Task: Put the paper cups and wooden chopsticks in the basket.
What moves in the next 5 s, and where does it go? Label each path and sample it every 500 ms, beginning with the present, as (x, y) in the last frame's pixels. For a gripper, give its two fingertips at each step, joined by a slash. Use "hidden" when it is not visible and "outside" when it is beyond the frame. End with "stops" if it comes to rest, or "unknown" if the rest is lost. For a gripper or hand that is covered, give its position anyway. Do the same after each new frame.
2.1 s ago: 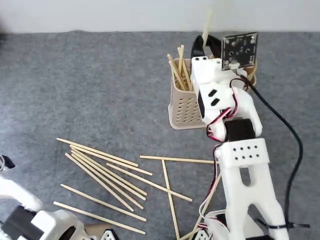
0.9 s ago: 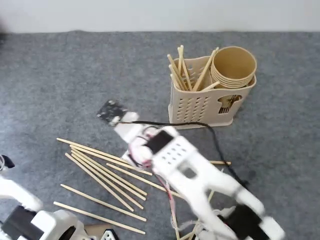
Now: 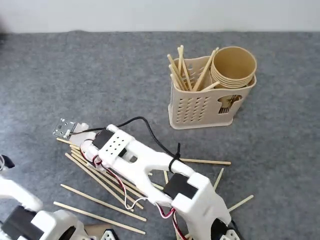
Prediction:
wooden chopstick: (98, 152) (98, 152) (104, 157) (120, 137) (136, 118) (155, 96) (177, 72) (198, 49) (198, 65) (199, 72) (199, 79)
wooden chopstick: (111, 160) (111, 160) (119, 161) (132, 143) (146, 126) (162, 107) (180, 86) (198, 66) (186, 83) (184, 85) (182, 86)
right gripper: (95, 161)/(102, 148) (95, 158)/(99, 149) (101, 158)/(103, 154) (122, 144)/(125, 139) (143, 129)/(148, 124) (162, 105)/(167, 101) (178, 75)/(184, 72) (195, 45)/(202, 43) (187, 61)/(214, 56) (152, 122)/(169, 112) (120, 173)/(129, 160)

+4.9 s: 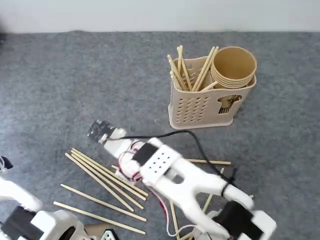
wooden chopstick: (154, 185) (154, 185) (154, 185) (154, 185) hidden hidden hidden hidden (198, 75) (203, 93) (206, 100)
wooden chopstick: (110, 172) (110, 172) (110, 172) (111, 172) (125, 146) (145, 104) (161, 74) (176, 48) (192, 23) (201, 40) (204, 74)
wooden chopstick: (109, 175) (109, 175) (109, 175) (111, 174) (124, 147) (138, 106) (156, 76) (176, 51) (195, 25) (206, 42) (214, 53)
left gripper: (2, 173)/(13, 166) (2, 173)/(13, 166) (2, 174)/(12, 167) (1, 175)/(10, 169) (1, 175)/(10, 169) (1, 175)/(10, 169) (1, 175)/(10, 169) (1, 175)/(10, 169) (1, 175)/(10, 169) (4, 178)/(15, 172) (5, 178)/(17, 172)
right gripper: (124, 170)/(133, 157) (107, 182)/(116, 168) (106, 178)/(113, 168) (109, 175)/(113, 170) (128, 154)/(133, 149) (142, 117)/(150, 112) (155, 80)/(166, 76) (169, 45)/(181, 41) (182, 10)/(197, 7) (196, 51)/(208, 51) (202, 76)/(214, 76)

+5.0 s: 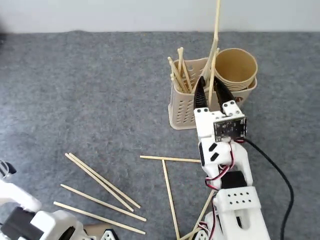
wooden chopstick: (206, 100) (206, 97) (206, 119) (205, 121) (207, 122) (208, 124) (208, 125) (183, 137) (150, 154) stops
wooden chopstick: (204, 74) (186, 84) stops
wooden chopstick: (214, 53) (202, 94) (200, 90) stops
left gripper: (5, 178)/(17, 172) (5, 178)/(17, 172) (5, 178)/(17, 172) (5, 178)/(17, 172) (5, 178)/(18, 172) (5, 178)/(18, 172) (7, 179)/(20, 172) (9, 179)/(23, 172) stops
right gripper: (202, 76)/(214, 76) (203, 78)/(223, 73) (206, 78)/(226, 73) (218, 92)/(235, 88) (213, 95)/(229, 91) (209, 98)/(222, 94) (210, 98)/(219, 95) (210, 94)/(218, 91) (192, 108)/(201, 103) (161, 145)/(171, 134) (143, 160)/(150, 146)

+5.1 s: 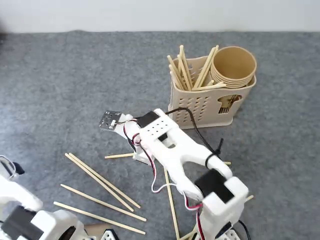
wooden chopstick: (150, 153) (148, 155) (148, 155) (148, 115) (161, 77) (189, 31) (196, 35) (190, 50) (182, 66) (186, 78) (197, 86)
wooden chopstick: (186, 160) (183, 162) (180, 167) (177, 132) (188, 82) (203, 37) (199, 40) (195, 55) (195, 60) (196, 64) (198, 66)
left gripper: (10, 180)/(25, 173) (10, 180)/(25, 173) (10, 180)/(25, 173) (10, 180)/(25, 173) (10, 180)/(25, 173) (10, 180)/(25, 173) (10, 180)/(25, 173) (10, 180)/(24, 173) (10, 180)/(24, 173) (18, 181)/(36, 174) (31, 183)/(55, 176)
right gripper: (141, 161)/(146, 148) (142, 157)/(144, 151) (143, 156)/(145, 151) (154, 123)/(158, 118) (173, 69)/(181, 65) (191, 17)/(200, 15) (190, 0)/(199, 0) (182, 25)/(191, 23) (190, 48)/(210, 43) (199, 83)/(225, 78) (211, 127)/(237, 122)

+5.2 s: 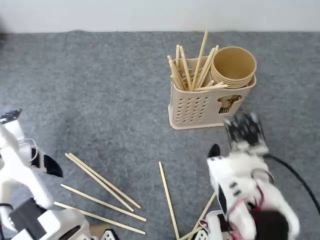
wooden chopstick: (105, 181) (105, 181) (105, 181) (105, 181) (97, 178) (100, 142) (118, 77) (158, 30) (180, 47) (189, 80) (189, 81)
wooden chopstick: (99, 182) (99, 182) (99, 182) (99, 182) (95, 181) (97, 176) (101, 173) stops
wooden chopstick: (198, 67) (198, 68) (198, 68) (198, 68) (198, 68) (198, 68) (198, 68) (198, 68) (198, 68) (201, 84) (201, 84)
wooden chopstick: (103, 203) (103, 203) (103, 203) (103, 203) (100, 206) stops
left gripper: (36, 184)/(63, 177) (59, 187)/(84, 182) (66, 175)/(90, 167) (78, 166)/(91, 163) (88, 156)/(95, 155) (97, 118)/(103, 118) (113, 45)/(121, 44) (153, 0)/(160, 0) (171, 2)/(181, 2) (158, 20)/(186, 22) (82, 80)/(112, 80)
right gripper: (215, 144)/(242, 139) (231, 153)/(246, 151) (231, 153)/(246, 151) (232, 153)/(247, 151) (234, 153)/(249, 152) (238, 153)/(252, 152) stops

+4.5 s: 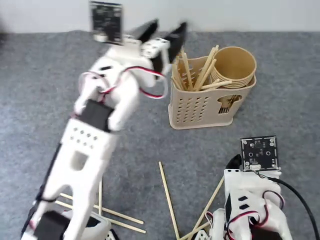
wooden chopstick: (101, 173) (101, 173) (101, 173) (101, 173) (101, 173) (101, 173) (101, 173) (101, 173) (101, 173) (103, 172) (114, 172)
left gripper: (158, 20)/(186, 22) (82, 80)/(112, 80) (51, 162)/(73, 150) (48, 179)/(64, 168) (39, 180)/(50, 172) (0, 182)/(4, 175) outside outside outside outside outside
right gripper: (239, 154)/(253, 152) (239, 154)/(252, 152) (239, 155)/(252, 153) (238, 155)/(251, 153) (230, 156)/(243, 154) (187, 169)/(199, 161) (144, 195)/(154, 184) (115, 190)/(127, 180) (98, 178)/(114, 170) (96, 167)/(109, 162) (108, 163)/(113, 161)

